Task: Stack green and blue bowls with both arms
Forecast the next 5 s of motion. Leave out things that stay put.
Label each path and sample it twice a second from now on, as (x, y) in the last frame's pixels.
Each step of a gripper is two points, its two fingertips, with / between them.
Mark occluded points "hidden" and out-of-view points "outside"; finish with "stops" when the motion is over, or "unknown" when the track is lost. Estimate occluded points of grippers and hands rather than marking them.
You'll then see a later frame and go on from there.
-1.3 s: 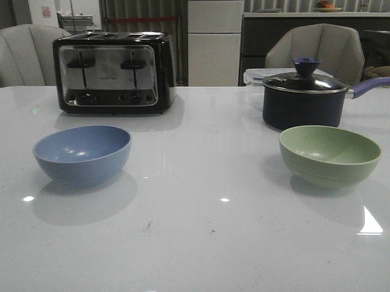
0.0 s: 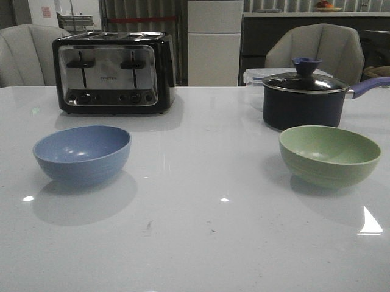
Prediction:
green bowl: (330, 156) (330, 156) (330, 156) (330, 156) (330, 156) (328, 148) (290, 124) (215, 178) (198, 190) stops
robot's right gripper: outside outside outside outside (366, 145)/outside (359, 164)/(374, 165) (319, 126)/(331, 127) (233, 179)/(245, 178) (224, 177)/(248, 174) (258, 101)/(286, 95) (372, 98)/outside

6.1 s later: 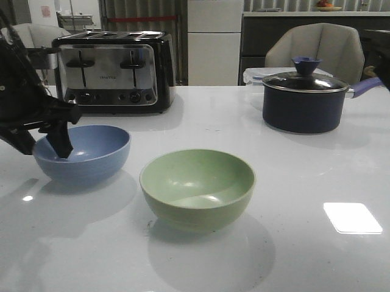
blue bowl: (82, 155) (122, 136) (161, 116) (189, 142) (197, 169) stops
robot's left gripper: (40, 156)/(66, 158) (49, 146)/(56, 147) (97, 91)/(105, 92) (160, 128)/(168, 130) (163, 155)/(172, 158) (154, 93)/(178, 98) (50, 64)/(74, 76) outside outside outside outside
robot's right gripper: (377, 95)/outside (378, 95)/outside (378, 95)/outside (378, 95)/outside (378, 95)/outside (378, 95)/outside (381, 98)/outside outside outside stops

